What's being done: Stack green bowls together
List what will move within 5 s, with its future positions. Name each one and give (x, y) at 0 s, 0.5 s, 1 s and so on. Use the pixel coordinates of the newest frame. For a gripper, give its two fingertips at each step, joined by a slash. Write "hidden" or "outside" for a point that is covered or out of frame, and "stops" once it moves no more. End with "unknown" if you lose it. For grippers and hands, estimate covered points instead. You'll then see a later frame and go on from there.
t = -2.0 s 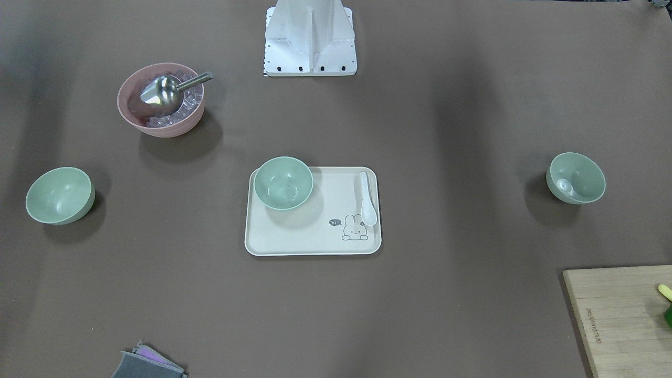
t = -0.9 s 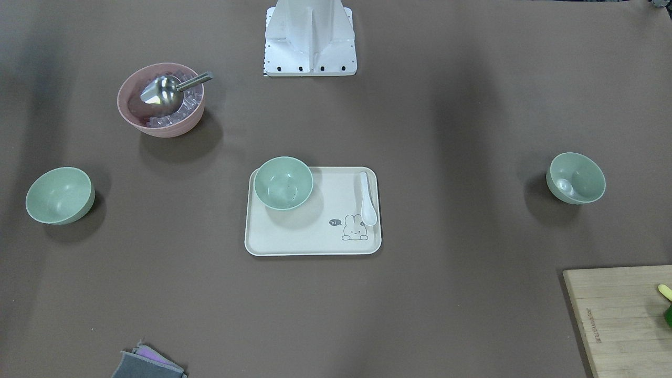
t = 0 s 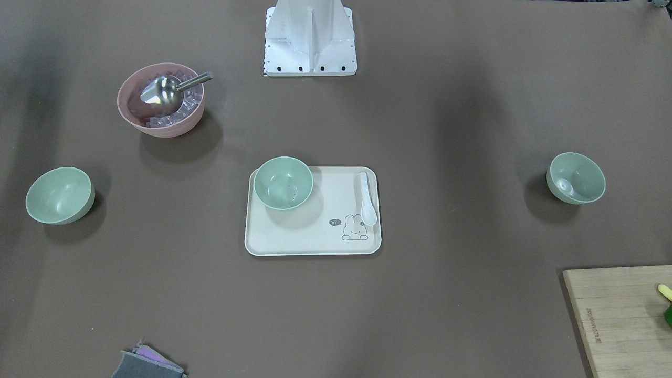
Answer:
green bowl: (576, 178) (576, 178) (576, 178) (576, 178) (576, 178) (576, 178) (576, 178) (576, 178) (574, 178) (572, 177) (556, 177)
robot's left gripper: outside outside outside outside/(638, 146) (655, 177)/(617, 171) (635, 182)/(603, 176) (616, 182)/(601, 179) (612, 182)/(599, 178) (609, 181)/(597, 178) (602, 180)/(601, 180) (592, 180)/(591, 180)
robot's right gripper: outside outside outside outside (4, 161)/outside stops

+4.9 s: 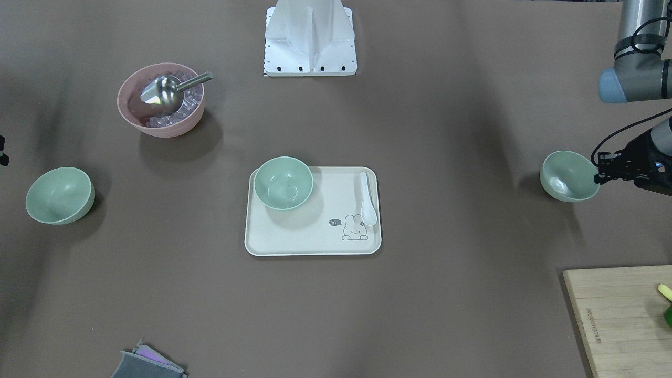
green bowl: (570, 176) (518, 179) (466, 181) (413, 184) (338, 182) (287, 181) (275, 181) stops
robot's left gripper: (598, 181)/(597, 181) (578, 180)/(576, 180) (512, 184)/(511, 184) (417, 178)/(416, 178) (354, 169)/(353, 169) (310, 169)/(308, 169) stops

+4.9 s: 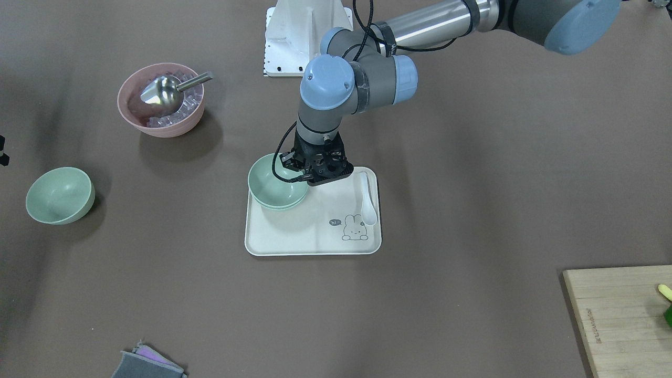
green bowl: (60, 195) (60, 195) (60, 195) (60, 195) (60, 195) (60, 195) (60, 195) (60, 195) (62, 194) (67, 194) (75, 200)
robot's left gripper: (308, 172)/(306, 172) (307, 171)/(306, 171) (309, 169)/(301, 171) (333, 160)/(297, 166) (432, 158)/(393, 159) (570, 168)/(529, 161) (621, 166)/(579, 156) (622, 165)/(581, 156) (622, 165)/(581, 155) (628, 165)/(586, 156) outside/(638, 156)
robot's right gripper: (8, 164)/outside (8, 164)/outside (8, 163)/outside (8, 164)/outside (11, 162)/outside (25, 169)/outside (45, 189)/(4, 196) (47, 196)/(18, 199) (37, 197)/(35, 197) (39, 198)/(38, 198) (48, 205)/(46, 206)

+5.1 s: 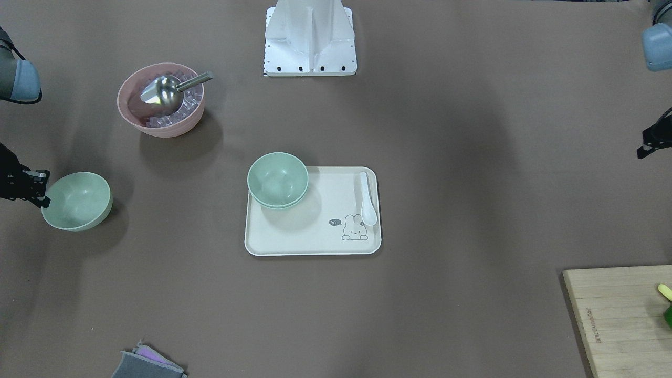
green bowl: (77, 202) (138, 194) (198, 187) (240, 174) (282, 162) (282, 165) (279, 169) (276, 172) stops
robot's left gripper: outside/(661, 153) outside outside stops
robot's right gripper: (52, 208)/(50, 209) (96, 210)/(94, 210) (172, 185)/(170, 184) (238, 164)/(236, 164) (257, 157)/(255, 157) (252, 162)/(251, 162) (249, 167)/(248, 166) (249, 168)/(248, 167) (254, 172)/(252, 172) stops

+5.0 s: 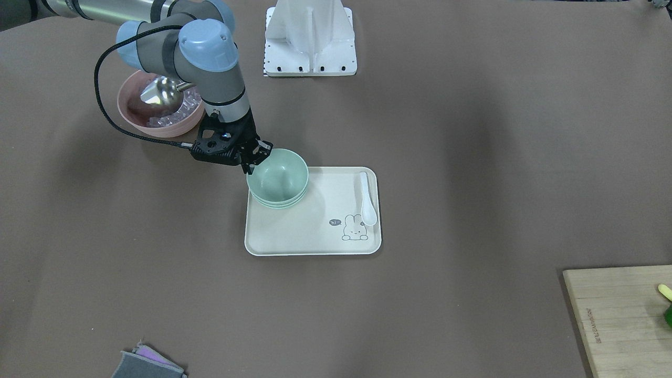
robot's right gripper: (251, 173)/(250, 173) (252, 172)/(251, 172) (253, 172)/(251, 172) (259, 176)/(235, 174) (257, 178)/(218, 175) (200, 189)/(157, 192) (91, 194)/(44, 201) outside outside outside outside

